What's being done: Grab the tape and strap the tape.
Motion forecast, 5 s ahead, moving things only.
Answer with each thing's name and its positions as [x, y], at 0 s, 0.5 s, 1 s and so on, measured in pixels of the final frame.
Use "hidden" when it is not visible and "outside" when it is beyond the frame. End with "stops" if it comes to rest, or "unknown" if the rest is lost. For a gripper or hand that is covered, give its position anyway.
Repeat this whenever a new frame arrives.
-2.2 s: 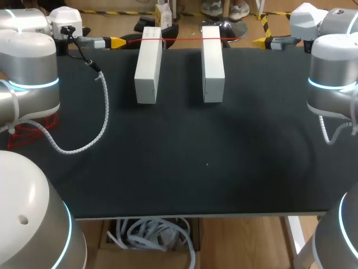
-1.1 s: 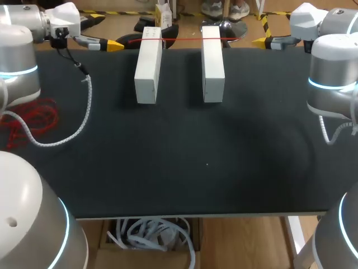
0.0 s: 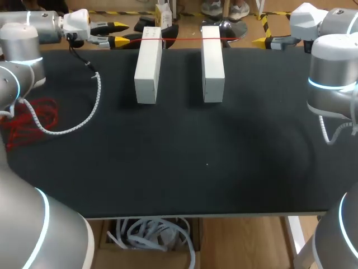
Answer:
thin red strap: [185, 39] [185, 39] [185, 39] [185, 39] [185, 39] [185, 39] [185, 39] [184, 39] [184, 39] [186, 43] [185, 47]
robot's left gripper: [125, 33] [126, 37] [125, 38] [126, 40] [128, 41] [129, 42] [129, 43] [129, 44] [129, 44] [131, 38] [128, 27]

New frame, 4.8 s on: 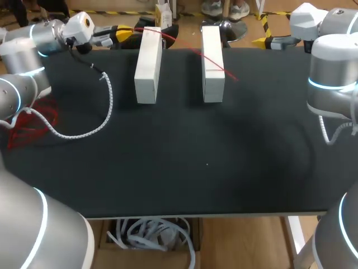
thin red strap: [186, 46] [184, 48] [178, 55] [182, 52] [194, 58] [196, 61] [198, 60] [198, 55] [193, 51] [198, 40] [201, 33]
robot's left gripper: [129, 31] [128, 27] [126, 27] [130, 27] [131, 34] [130, 43] [127, 51] [126, 51] [124, 48] [126, 43] [130, 37]

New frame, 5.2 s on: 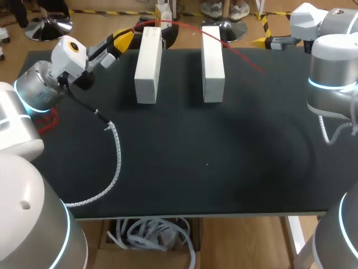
thin red strap: [199, 33] [206, 30] [204, 33] stops
robot's right gripper: [271, 30] [274, 29] [301, 45] [301, 64] [288, 77] [283, 84] [281, 87] [268, 81] [259, 66] [253, 54] [252, 45]

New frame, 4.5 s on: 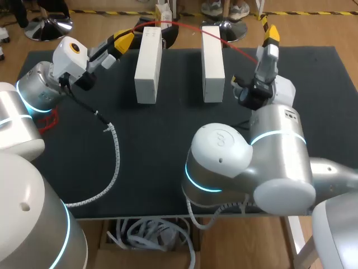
thin red strap: [202, 34] [202, 34] [203, 33] [203, 33] [204, 33] [206, 31] [208, 30] [208, 30] [208, 30] [209, 29] [212, 29]
robot's left gripper: [128, 35] [128, 35] [128, 35] [128, 35] [128, 35] [128, 35] [128, 35] [131, 39] [128, 33] [130, 27] [138, 19]
robot's right gripper: [253, 54] [252, 45] [253, 44] [257, 45] [255, 45] [253, 45] stops

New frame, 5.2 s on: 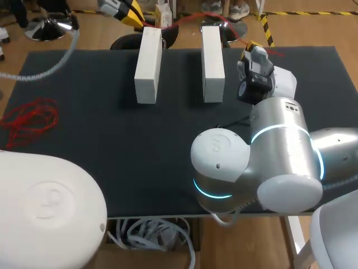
thin red strap: [213, 29] [215, 32] [217, 29] [217, 33] [222, 40] [222, 54] [222, 49] [215, 49] [213, 45] [210, 41] [207, 38]
robot's left gripper: [140, 19] [145, 16] [151, 23] stops
robot's right gripper: [251, 47] [251, 47] [251, 47] [251, 47] [259, 52] [261, 51] [262, 44] [259, 43] [245, 36] [240, 35] [241, 19]

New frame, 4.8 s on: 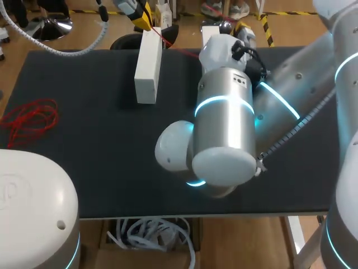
thin red strap: [208, 39] [205, 37] [201, 35] [199, 35] [198, 35] [196, 36] [191, 39] [188, 40] [187, 38] [185, 37] [183, 36]
robot's right gripper: [241, 28] [235, 12] [226, 13] [226, 12] [238, 10] [217, 18] [207, 23] [201, 23] [198, 20] [195, 18] [191, 20]

